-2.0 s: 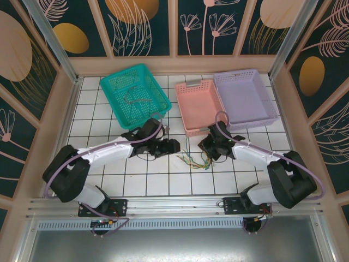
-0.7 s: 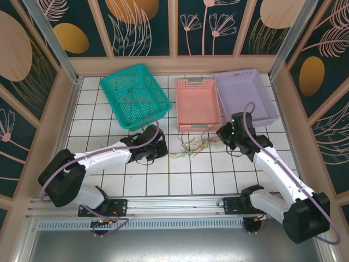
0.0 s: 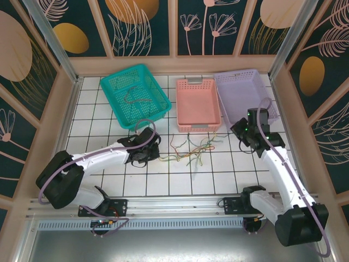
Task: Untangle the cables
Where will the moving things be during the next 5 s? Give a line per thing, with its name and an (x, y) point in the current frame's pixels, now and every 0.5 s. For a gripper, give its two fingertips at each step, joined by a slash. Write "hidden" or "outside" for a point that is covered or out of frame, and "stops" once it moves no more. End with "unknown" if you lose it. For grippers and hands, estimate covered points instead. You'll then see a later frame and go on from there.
green cable: (208, 142) (219, 128) (246, 134) (235, 119) (223, 104) (217, 101) (212, 101) (207, 101) (207, 100) (195, 108) (195, 109)
green cable: (203, 145) (213, 141) (196, 154) stops
red cable: (192, 150) (195, 138) (175, 150) stops
yellow cable: (197, 150) (195, 141) (179, 147) stops
yellow cable: (182, 156) (178, 146) (167, 154) stops
robot's left gripper: (154, 154)/(154, 154) (152, 146)/(152, 146) (144, 150)/(144, 150) (140, 146)/(151, 143) (154, 107)/(166, 107) (171, 96)/(182, 99) (154, 95)/(166, 95) (142, 103)/(154, 102) (143, 105)/(156, 104) (144, 106)/(156, 105) (139, 108)/(152, 106)
robot's right gripper: (236, 128)/(236, 128) (249, 111)/(249, 111) (260, 105)/(260, 105) (251, 99)/(251, 99) (237, 71)/(237, 71) (223, 59)/(224, 59) (212, 60)/(213, 60) (206, 73)/(206, 73) (208, 64)/(208, 64) (196, 80)/(197, 80) (196, 87)/(200, 90)

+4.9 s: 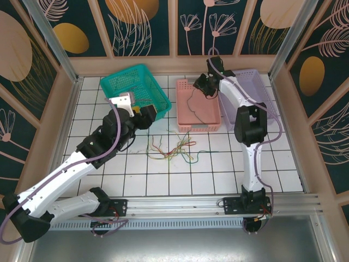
green cable: (194, 109) (197, 108) (200, 106) (200, 105) (197, 105) (195, 106) (191, 108) (188, 110) stops
robot's left gripper: (139, 108)/(152, 106) (138, 113)/(150, 110) (138, 128)/(149, 123) (142, 128)/(152, 124) (143, 126)/(153, 122) (144, 125)/(154, 121) stops
robot's right gripper: (195, 87)/(200, 91) (202, 80)/(206, 83) (199, 104)/(206, 106) (196, 105)/(202, 105) (199, 108)/(199, 108) (197, 105)/(197, 105) (197, 113)/(197, 113) (194, 116)/(194, 116) (191, 112)/(192, 112) stops

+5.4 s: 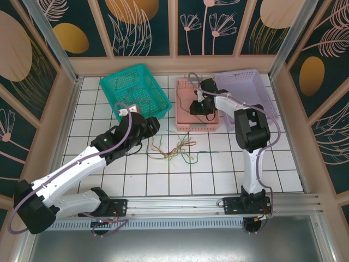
green cable: (196, 156) (196, 156) (196, 156) (196, 156) (196, 156) (197, 156) (200, 154) (212, 140) (204, 123) (199, 115) (194, 110)
red cable: (174, 150) (174, 150) (174, 150) (174, 150) (174, 150) (173, 150) (172, 152) (166, 153) stops
yellow cable: (179, 148) (179, 148) (179, 148) (179, 148) (179, 148) (178, 150) (175, 152) (171, 152) stops
yellow cable: (167, 154) (167, 154) (167, 154) (167, 154) (167, 154) (167, 156) (166, 159) (161, 160) stops
robot's left gripper: (146, 126)/(156, 121) (144, 131)/(154, 126) (145, 152)/(155, 147) (151, 158)/(160, 150) (157, 161)/(164, 150) (157, 157)/(161, 151) (145, 158)/(145, 157) (140, 159)/(140, 159) (144, 124)/(155, 115) (173, 106)/(186, 103) (172, 99)/(172, 99)
robot's right gripper: (192, 112)/(197, 112) (193, 105)/(198, 106) (198, 143)/(204, 145) (200, 150)/(205, 157) (198, 151)/(202, 158) (201, 156)/(201, 156) (212, 144)/(212, 144) (228, 133)/(228, 133) (224, 113)/(224, 113) (208, 100)/(208, 100) (209, 101)/(209, 101)

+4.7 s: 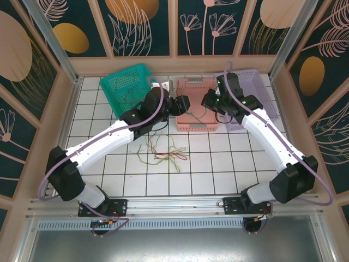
green cable: (197, 114) (191, 107) (207, 93) (194, 80) (192, 92) (192, 107) (192, 112) (193, 110) (197, 111) (200, 111) (200, 111)
robot's left gripper: (177, 101)/(187, 99) (159, 105)/(159, 105) (161, 114)/(161, 107) (141, 111)/(145, 100) (140, 114)/(145, 105) (140, 115)/(145, 105) (140, 115)/(145, 106) (139, 116)/(145, 106) (140, 116)/(145, 106) (139, 118)/(144, 109) (140, 119)/(145, 110)
robot's right gripper: (205, 101)/(205, 101) (214, 101)/(214, 101) (219, 85)/(219, 85) (223, 66)/(223, 66) (216, 83)/(216, 83) (207, 97)/(207, 96) (199, 99)/(200, 99) (197, 94)/(204, 94) (201, 85)/(210, 85) (219, 88)/(228, 92) (224, 90)/(229, 93)

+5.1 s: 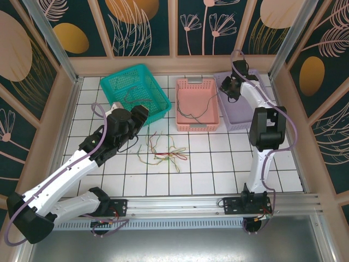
red cable: (166, 153) (166, 153) (166, 153) (166, 153) (166, 153) (166, 153) (166, 153) (166, 153) (166, 153) (164, 154) (159, 155)
robot's left gripper: (140, 119)/(145, 110) (140, 119)/(145, 110) (140, 119)/(145, 110) (139, 120)/(145, 111) (139, 120)/(144, 111) (138, 120)/(144, 111) (135, 125)/(142, 116) (131, 158)/(138, 150) (146, 155)/(154, 147) (152, 154)/(156, 151) (142, 154)/(142, 154)
robot's right gripper: (223, 89)/(227, 92) (221, 86)/(225, 89) (220, 85)/(221, 85) (203, 82)/(203, 82) (201, 91)/(204, 92) (199, 86)/(210, 87) (199, 82)/(209, 83) (171, 145)/(179, 141) (169, 142)/(172, 140) (172, 142)/(172, 142) (197, 129)/(197, 128)

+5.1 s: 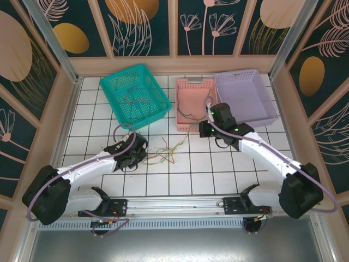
red cable: (159, 156) (156, 155) (155, 153) (151, 149) (145, 149) (143, 150) (142, 150) stops
yellow cable: (174, 148) (189, 148) (197, 149) (194, 150) (192, 149) (197, 145) (207, 135) (217, 114) (228, 78) (225, 65) (209, 71)
yellow cable: (162, 154) (175, 155) (185, 154) (185, 153) (183, 152) (181, 151) (178, 150) (176, 151) (176, 154) stops
robot's left gripper: (140, 154)/(140, 154) (136, 156)/(136, 156) (133, 156)/(133, 156) (136, 146)/(146, 138) (160, 156)/(170, 148) (168, 153)/(170, 152) (159, 153)/(159, 153) (156, 154)/(156, 154) (154, 153)/(157, 151) (158, 120)/(168, 111) (154, 115)/(160, 103)
robot's right gripper: (201, 127)/(201, 126) (222, 120)/(222, 120) (230, 114)/(230, 114) (221, 123)/(221, 123) (216, 125)/(216, 125) (217, 125)/(217, 125) (236, 115)/(236, 116) (257, 89)/(257, 89) (267, 59)/(267, 60) (250, 44)/(250, 44) (221, 58)/(221, 58)

